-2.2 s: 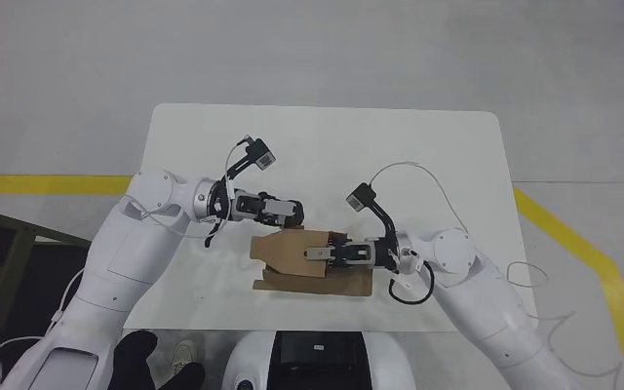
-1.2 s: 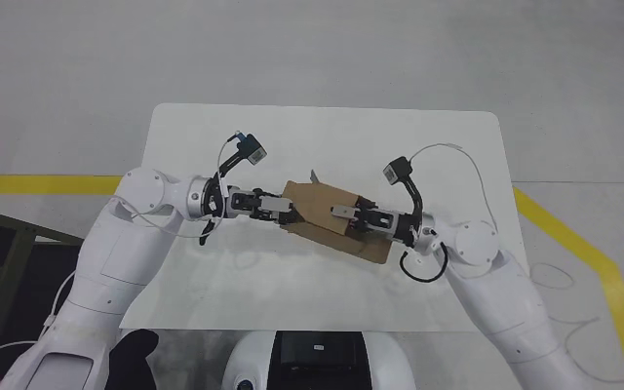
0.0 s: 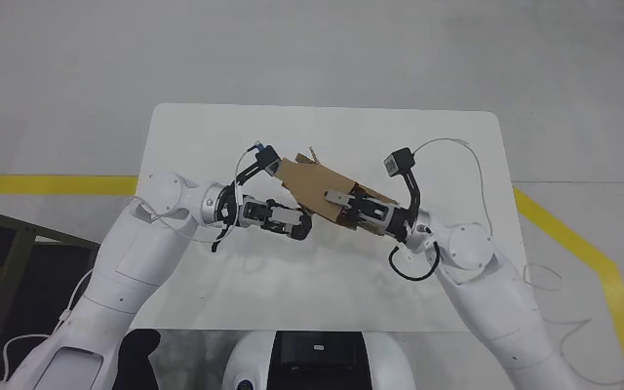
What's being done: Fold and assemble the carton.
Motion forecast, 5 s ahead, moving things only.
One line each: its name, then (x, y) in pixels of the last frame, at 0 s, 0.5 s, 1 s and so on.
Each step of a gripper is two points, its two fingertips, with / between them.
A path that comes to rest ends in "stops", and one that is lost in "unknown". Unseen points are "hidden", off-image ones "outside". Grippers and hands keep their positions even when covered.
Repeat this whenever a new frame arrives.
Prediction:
brown cardboard carton: (330, 194) (330, 194) (340, 207) (344, 213) (340, 214) (329, 220) (325, 221) (332, 218) (345, 210) (349, 209) (353, 208)
robot's left gripper: (311, 226)/(300, 218) (308, 225)/(298, 218) (297, 216)/(289, 209) (290, 214)/(286, 206) (299, 211)/(288, 198) (303, 207)/(288, 194) (304, 206)/(289, 194) (297, 201)/(283, 189) (280, 193)/(270, 183) (279, 189)/(274, 184) (279, 171)/(279, 206)
robot's right gripper: (325, 193)/(325, 193) (319, 198)/(319, 198) (337, 203)/(337, 203) (347, 201)/(347, 201) (337, 205)/(337, 205) (326, 214)/(326, 214) (321, 219)/(320, 219) (330, 210)/(330, 210) (348, 199)/(348, 199) stops

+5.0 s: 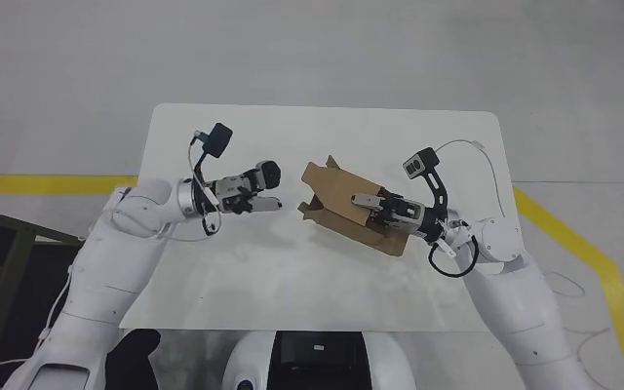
brown cardboard carton: (353, 208) (353, 208) (353, 208) (353, 208) (353, 208) (352, 208) (350, 209) (344, 227) (339, 235) (337, 240) (334, 243)
robot's left gripper: (279, 171)/(279, 206) (272, 169)/(274, 228) (275, 169)/(281, 233) (279, 175)/(286, 242) (292, 197)/(297, 271) (286, 204)/(285, 278) (275, 196)/(278, 265) (295, 217)/(293, 292) (296, 225)/(290, 303) (301, 229)/(294, 299) (308, 237)/(305, 280)
robot's right gripper: (352, 197)/(352, 197) (352, 197)/(352, 197) (352, 197)/(352, 197) (352, 197)/(352, 197) (352, 197)/(352, 197) (352, 197)/(352, 197) (352, 197)/(351, 197) (342, 222)/(342, 222) (338, 232)/(338, 232) (336, 234)/(336, 234) (332, 241)/(332, 241)

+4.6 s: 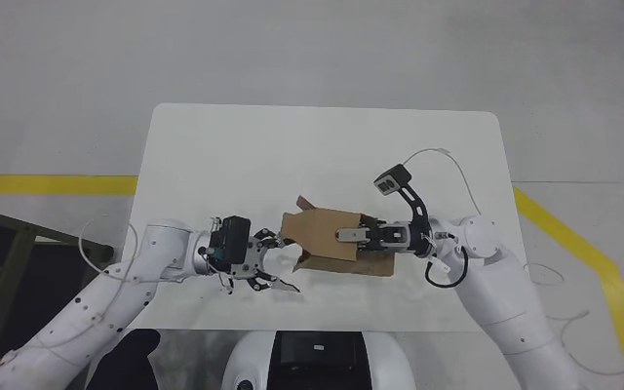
robot's left gripper: (304, 232)/(297, 294) (308, 234)/(304, 280) (306, 227)/(303, 277) (307, 230)/(304, 272) (303, 230)/(300, 276) (290, 214)/(292, 255) (296, 220)/(296, 266) (301, 223)/(300, 267) (302, 224)/(302, 264) (298, 219)/(297, 258) (296, 224)/(294, 258)
robot's right gripper: (336, 235)/(335, 235) (331, 243)/(331, 243) (330, 246)/(329, 246) (330, 243)/(329, 243) (332, 238)/(332, 238) (329, 242)/(329, 242) (329, 241)/(329, 241) (329, 243)/(328, 243) (329, 245)/(329, 245) (328, 249)/(328, 249) (328, 251)/(328, 251)

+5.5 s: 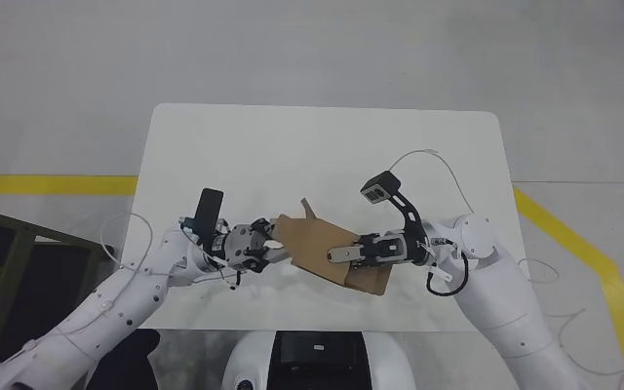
brown cardboard carton: (331, 254) (330, 254) (329, 254) (330, 259) (321, 277) (311, 287) (314, 276) (318, 268) stops
robot's left gripper: (298, 225)/(296, 252) (303, 228)/(300, 258) (305, 232)/(302, 263) (285, 208)/(288, 245) (257, 178)/(271, 243) (270, 168)/(285, 232) (266, 174)/(277, 241) (272, 181)/(279, 250) (288, 188)/(293, 258) (269, 178)/(278, 245) (264, 178)/(278, 241)
robot's right gripper: (328, 256)/(327, 256) (327, 256)/(326, 256) (327, 255)/(326, 255) (329, 256)/(329, 256) (321, 281)/(321, 281) (304, 298)/(303, 298) (310, 277)/(310, 277) (313, 266)/(313, 266) (313, 266)/(313, 266) (317, 262)/(317, 262) (312, 273)/(312, 273)

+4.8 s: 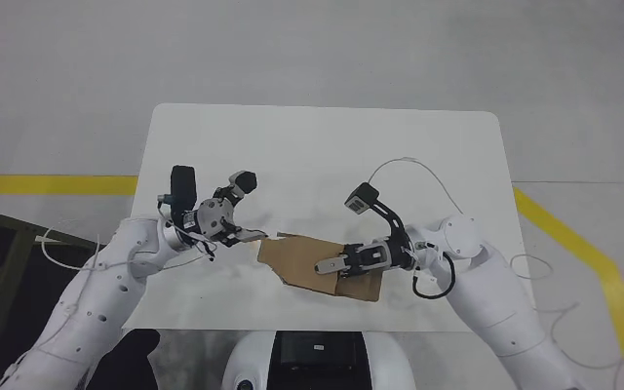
brown cardboard carton: (321, 267) (316, 271) (315, 275) (316, 269) (317, 267) (317, 266) (318, 264) (325, 253) (322, 251) (318, 256) (323, 256)
robot's left gripper: (253, 173)/(266, 237) (266, 176)/(278, 239) (260, 174)/(275, 235) (267, 176)/(279, 241) (282, 185)/(292, 254) (286, 185)/(295, 254) (279, 179)/(290, 247) (256, 179)/(270, 246) (273, 191)/(284, 258) (279, 189)/(288, 258) (255, 183)/(268, 246)
robot's right gripper: (315, 268)/(315, 268) (312, 272)/(312, 272) (310, 277)/(309, 277) (312, 269)/(311, 269) (311, 267)/(311, 267) (311, 269)/(310, 269) (311, 267)/(311, 267) (321, 248)/(321, 248) (315, 249)/(315, 249) (310, 253)/(310, 253) (318, 250)/(318, 250)

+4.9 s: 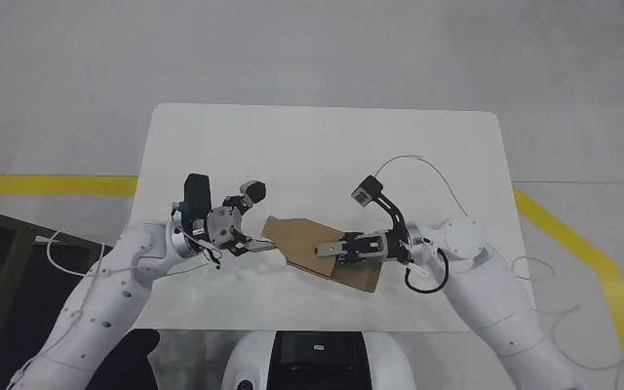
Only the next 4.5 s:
brown cardboard carton: (323, 253) (326, 264) (325, 264) (327, 264) (326, 266) (324, 269) (328, 266) stops
robot's left gripper: (263, 184)/(275, 248) (243, 174)/(259, 240) (262, 181)/(275, 251) (258, 186)/(271, 254) (256, 179)/(271, 247) (261, 180)/(275, 249) (269, 183)/(281, 253) (278, 187)/(288, 259) stops
robot's right gripper: (315, 250)/(315, 250) (315, 261)/(315, 261) (309, 263)/(309, 263) stops

